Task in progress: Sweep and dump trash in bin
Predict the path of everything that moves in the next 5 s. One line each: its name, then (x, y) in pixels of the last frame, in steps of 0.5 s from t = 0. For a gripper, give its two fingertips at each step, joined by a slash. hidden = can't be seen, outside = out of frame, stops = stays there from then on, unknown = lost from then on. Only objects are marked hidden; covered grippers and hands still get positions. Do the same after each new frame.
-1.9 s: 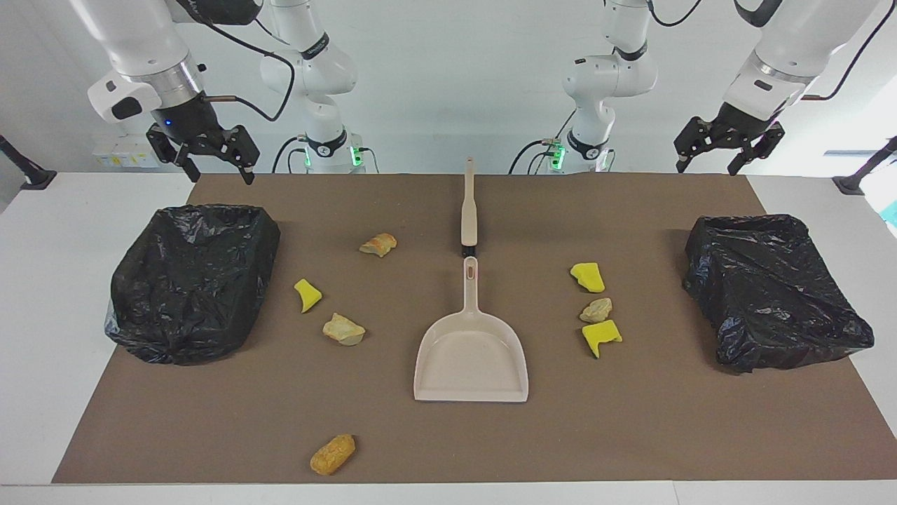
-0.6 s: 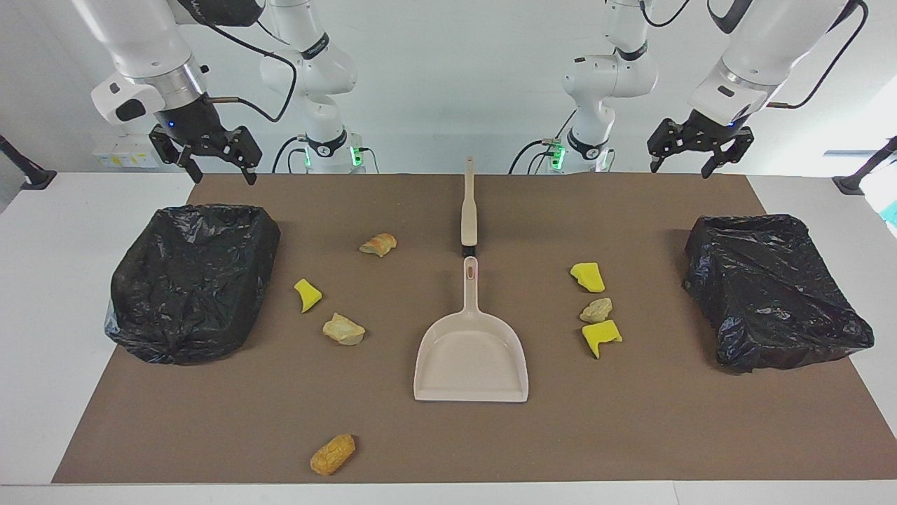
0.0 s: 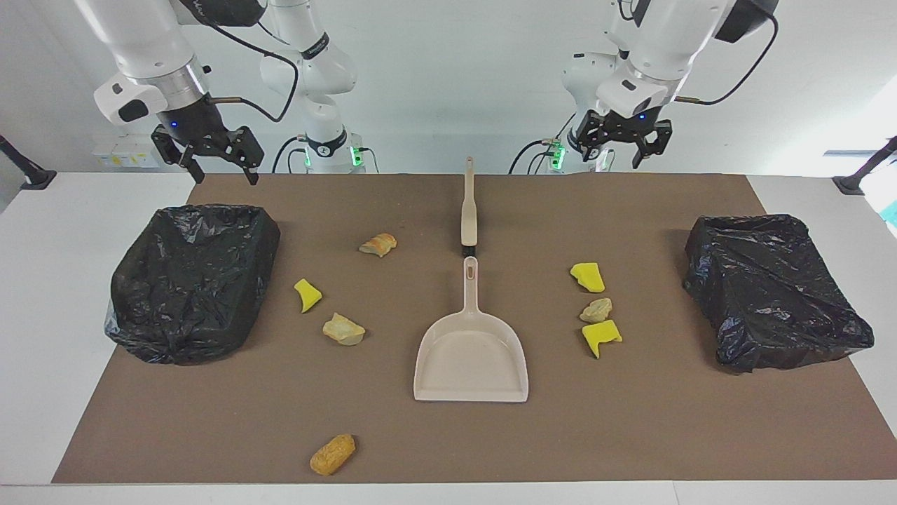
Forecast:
beige hand brush: (469, 215) (469, 215) (469, 215) (469, 215) (469, 215) (469, 215) (460, 215) (467, 208) (522, 199) (591, 225) (634, 248)
robot's left gripper: (584, 160)/(630, 165) (533, 168)/(574, 172) (489, 164)/(527, 169) (459, 179)/(491, 185) (452, 177)/(483, 183) (451, 181)/(479, 185) (462, 182)/(471, 183) (474, 172)/(484, 173) (525, 156)/(535, 158) (584, 180)/(595, 181) (622, 207)/(633, 208)
robot's right gripper: (202, 180)/(252, 182) (203, 180)/(253, 182) (204, 180)/(254, 182) (205, 180)/(255, 182) (209, 179)/(259, 181) (259, 212)/(307, 209) (321, 246)/(367, 244) (369, 268)/(412, 269) (414, 272)/(456, 273) (447, 281)/(486, 282) (451, 289)/(476, 290)

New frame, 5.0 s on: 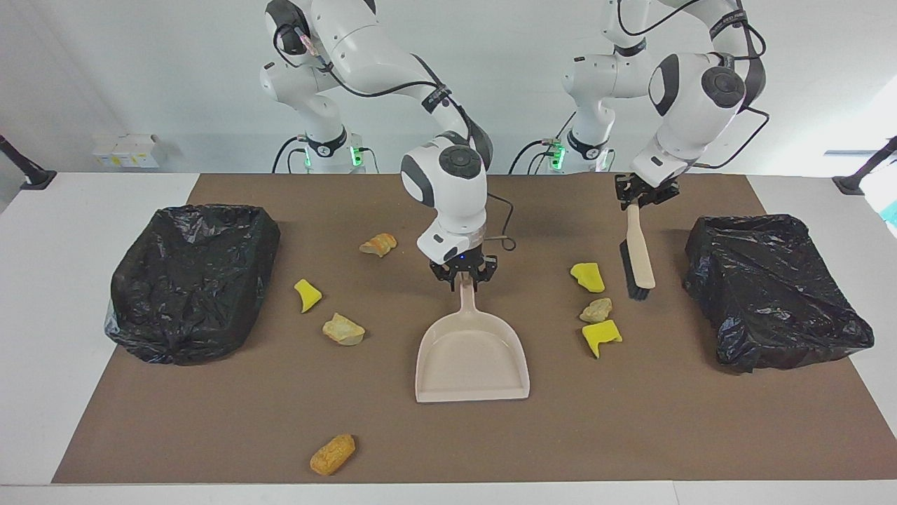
beige dustpan: (471, 351) (471, 347) (460, 313) (450, 287) (453, 288) (470, 288) stops
beige hand brush: (636, 250) (647, 255) (636, 255) (611, 256) (575, 258) (537, 256) (516, 249) (554, 268) (613, 308) (643, 328) (626, 327)
yellow sponge piece: (587, 276) (587, 276) (587, 276) (586, 276) (559, 281) (510, 276) (492, 274) stops
pale bread chunk: (596, 310) (596, 310) (596, 310) (596, 310) (582, 318) stops
robot's left gripper: (624, 208)/(635, 209) (636, 214)/(647, 214) (623, 218)/(633, 217) (593, 221)/(603, 220) (555, 230)/(564, 228) (521, 224)/(531, 224) (499, 212)/(509, 213) (540, 221)/(551, 222) (610, 266)/(622, 268) (644, 296)/(657, 299) (630, 285)/(641, 287)
robot's right gripper: (452, 289)/(475, 290) (462, 279)/(475, 279) (409, 262)/(420, 255) (390, 270)/(393, 258) (397, 280)/(399, 268) (413, 280)/(415, 269) stops

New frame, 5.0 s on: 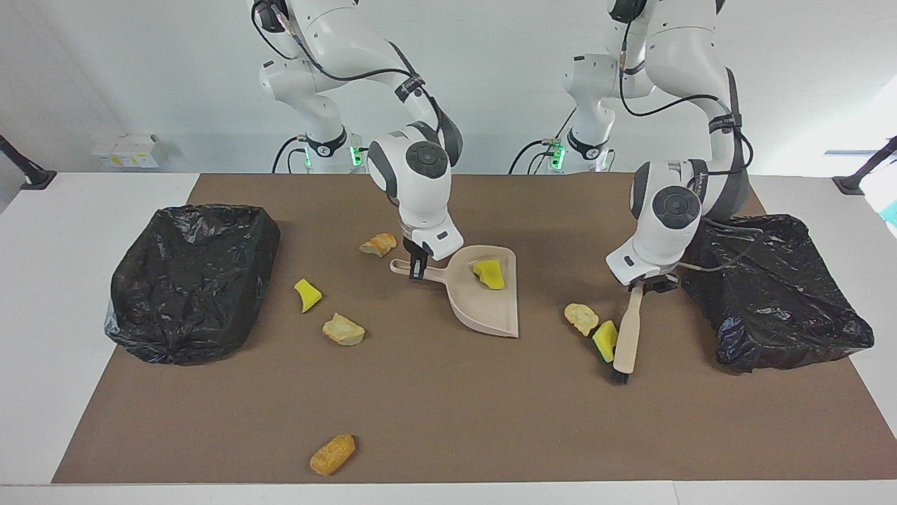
beige dustpan: (476, 288) (472, 282) (465, 277) (463, 275) (468, 276) (467, 279) (432, 276) (399, 274) (335, 275) (201, 259) (136, 257)
beige hand brush: (629, 328) (592, 306) (549, 283) (515, 267) (508, 259) (526, 253) (540, 237) (549, 223) (516, 229) (501, 233) (498, 236)
yellow sponge piece: (488, 274) (484, 267) (477, 262) (463, 259) (460, 260) (459, 262) (423, 259) (390, 255) (328, 256) (201, 239) (144, 235)
pale bread chunk: (580, 318) (548, 304) (511, 285) (479, 276) (469, 276) (468, 278) (433, 275) (401, 272) (339, 274) (207, 257) (150, 255)
yellow and green sponge piece: (604, 341) (571, 320) (532, 297) (500, 280) (490, 273) (493, 272) (461, 267) (430, 262) (368, 263) (242, 249) (186, 252)
robot's left gripper: (631, 287)/(643, 290) (589, 263)/(600, 264) (545, 245)/(555, 246) (511, 229)/(521, 230) (504, 221)/(513, 223) (522, 212)/(532, 213) (536, 193)/(547, 194) (517, 187)/(528, 186) (489, 199)/(499, 198) (486, 202)/(496, 202) (483, 204)/(496, 203)
robot's right gripper: (417, 281)/(419, 271) (412, 278)/(415, 267) (407, 272)/(408, 261) (403, 269)/(405, 258) (410, 273)/(411, 262) (405, 277)/(407, 266) (384, 280)/(386, 268) (292, 281)/(294, 268) (196, 279)/(199, 266) (66, 245)/(73, 232) (28, 227)/(38, 214)

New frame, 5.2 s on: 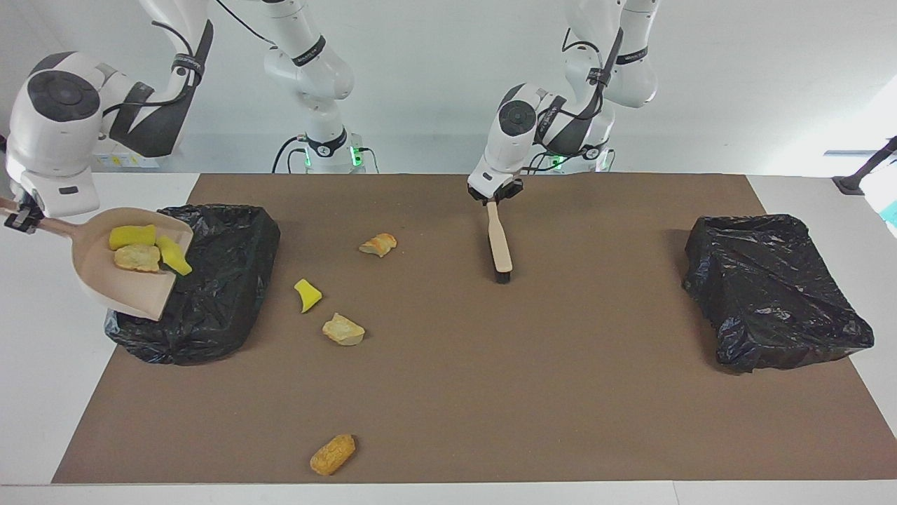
beige dustpan: (121, 258) (114, 253) (103, 246) (165, 243) (206, 252) (324, 273) (365, 289) (434, 326) (489, 363) (503, 375) (503, 375)
yellow sponge piece: (132, 236) (171, 241) (170, 245) hidden (163, 255) stops
pale bread chunk: (137, 257) (183, 261) (178, 272) hidden (171, 271) stops
yellow and green sponge piece: (174, 255) (206, 258) (205, 257) hidden hidden (200, 255) stops
robot's left gripper: (479, 205)/(500, 204) (486, 214)/(518, 211) (534, 222)/(569, 220) (596, 217)/(634, 218) (645, 211)/(685, 213) (673, 197)/(719, 198) (674, 199)/(721, 200) (679, 196)/(726, 197) (686, 174)/(733, 175) (689, 167)/(736, 167) (686, 193)/(734, 192)
robot's right gripper: (30, 219)/(40, 207) (21, 216)/(29, 203) outside (71, 212)/(82, 200) (175, 213)/(189, 204) (290, 214)/(305, 208) (375, 242)/(390, 239) (436, 279)/(450, 276) (474, 300)/(488, 298) (471, 306)/(501, 302) (458, 289)/(498, 284)

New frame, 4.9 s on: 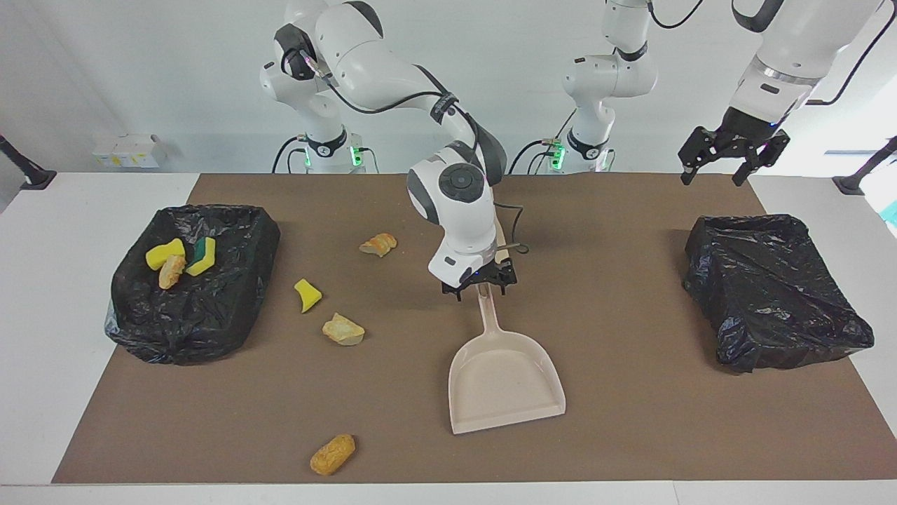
beige dustpan: (503, 375) (503, 375) (503, 375) (503, 375) (503, 375) (503, 375) (502, 375) (535, 358) (579, 318) (579, 302) (565, 291)
beige hand brush: (496, 234) (496, 234) (496, 234) (496, 234) hidden hidden (495, 234) (488, 232) (427, 225) (384, 238) (325, 258)
robot's left gripper: (688, 182)/(736, 182) (635, 236)/(681, 234) (573, 264)/(617, 262) (507, 302)/(549, 297) (464, 299)/(504, 297) (470, 305)/(504, 303) (488, 308)/(501, 308) (554, 285)/(568, 291) (623, 255)/(635, 264) (648, 256)/(657, 267) (622, 254)/(629, 265)
robot's right gripper: (461, 298)/(500, 292) (445, 248)/(485, 243) (440, 214)/(476, 208) (457, 204)/(490, 199) (466, 204)/(499, 198) (476, 204)/(509, 202) (485, 207)/(502, 206) (484, 205)/(493, 204) (432, 189)/(443, 190) (394, 200)/(403, 203) (334, 221)/(344, 225)

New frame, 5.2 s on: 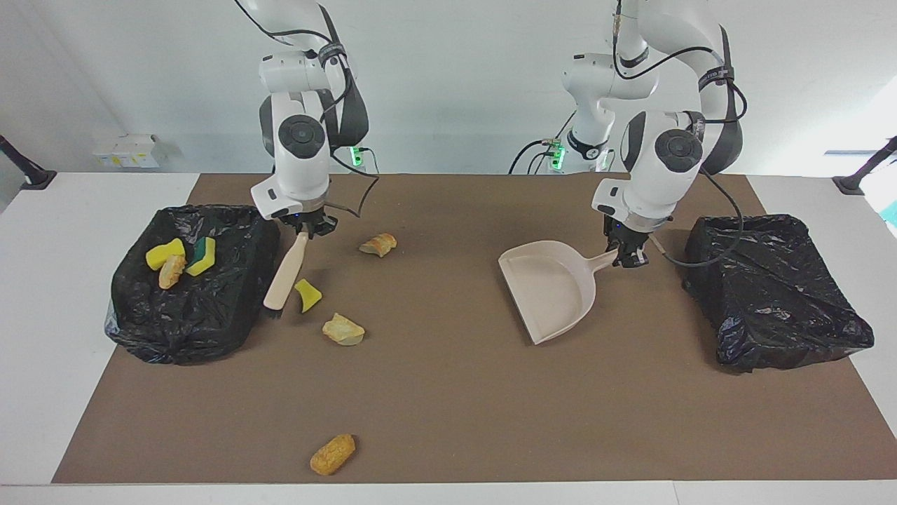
beige dustpan: (554, 288) (544, 287) (541, 290) (537, 290) (533, 286) (531, 283) (533, 280) stops
beige hand brush: (287, 269) (308, 287) (360, 292) (416, 288) (462, 273) (491, 261) (492, 250) (439, 251) (409, 260) (439, 258) (492, 247)
small yellow sponge piece: (307, 295) (327, 292) (375, 286) (428, 273) (465, 256) (468, 256) (471, 267) (471, 267) (471, 267) (480, 265) (512, 260)
pale bread chunk: (343, 330) (360, 327) (398, 320) (444, 308) (492, 292) (521, 283) (537, 276) stops
robot's left gripper: (610, 253)/(617, 264) (599, 251)/(606, 262) (596, 256)/(603, 266) (590, 254)/(596, 264) (583, 252)/(589, 262) (582, 250)/(588, 260) (586, 249)/(592, 258) stops
robot's right gripper: (299, 234)/(310, 237) (304, 260)/(315, 261) (350, 266)/(360, 266) (406, 258)/(416, 256) (441, 247)/(450, 244) (477, 231)/(486, 227) (482, 222)/(492, 218) (427, 212)/(437, 210) (383, 226)/(393, 225) (428, 229)/(437, 228) (493, 216)/(503, 214)

